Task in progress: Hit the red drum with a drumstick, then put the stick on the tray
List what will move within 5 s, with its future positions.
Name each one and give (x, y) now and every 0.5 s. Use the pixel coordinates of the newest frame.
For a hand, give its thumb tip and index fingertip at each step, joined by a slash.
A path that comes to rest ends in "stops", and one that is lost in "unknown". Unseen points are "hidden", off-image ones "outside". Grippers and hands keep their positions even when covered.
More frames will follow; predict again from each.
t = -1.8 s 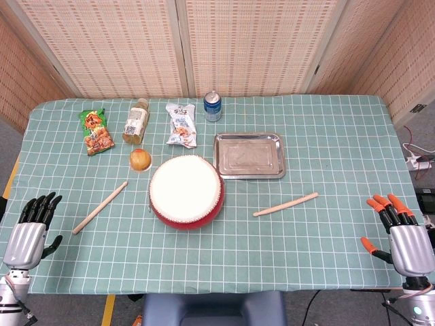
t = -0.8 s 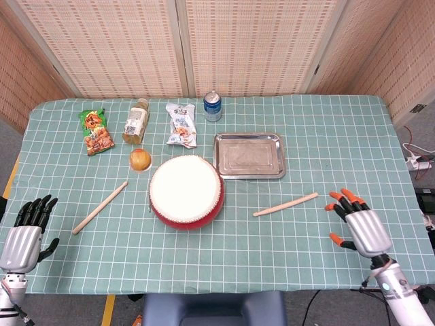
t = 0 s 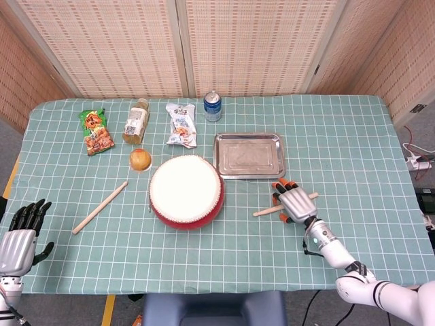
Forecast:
wooden drumstick: (286, 204) (283, 204) (273, 197) (271, 190) (271, 187) (271, 184) (267, 189) (270, 197) (267, 195) (260, 188) (237, 179)
right robot hand: (281, 215)/(275, 203) (276, 212)/(273, 204) (272, 203)/(271, 195) (272, 192)/(268, 185) (271, 192)/(265, 187) (267, 198)/(262, 192) (258, 204)/(257, 199) (250, 204)/(256, 200) (248, 203)/(255, 197) (246, 194)/(251, 191) (232, 186)/(232, 180)

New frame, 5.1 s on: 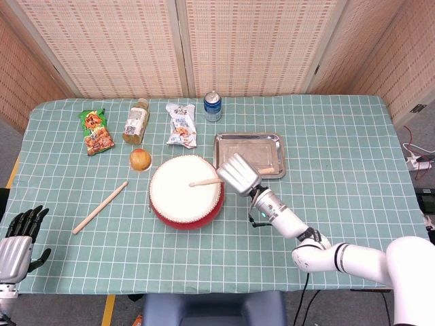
wooden drumstick: (232, 177) (231, 177) (230, 177) (227, 173) (227, 173) (229, 176) (231, 179) (247, 166) (261, 152) (258, 153) (252, 157)
right robot hand: (229, 185)/(228, 178) (229, 185)/(228, 178) (229, 185)/(228, 178) (226, 181)/(224, 174) (226, 181)/(224, 174) (228, 183)/(226, 177) (230, 186)/(229, 179) (240, 170)/(242, 165) (256, 156)/(256, 148) (254, 156)/(254, 146) (253, 160)/(249, 138)

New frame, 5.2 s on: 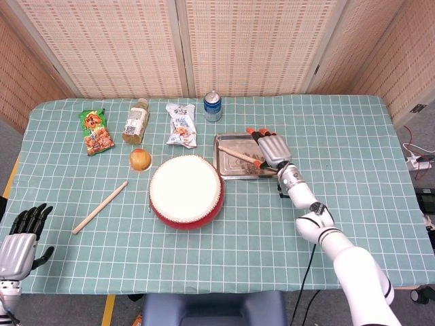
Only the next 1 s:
left robot hand: (52, 247)/(52, 207) (53, 242)/(52, 202) (55, 236)/(54, 196)
right robot hand: (255, 162)/(247, 130) (271, 170)/(262, 145) (338, 204)/(341, 165)

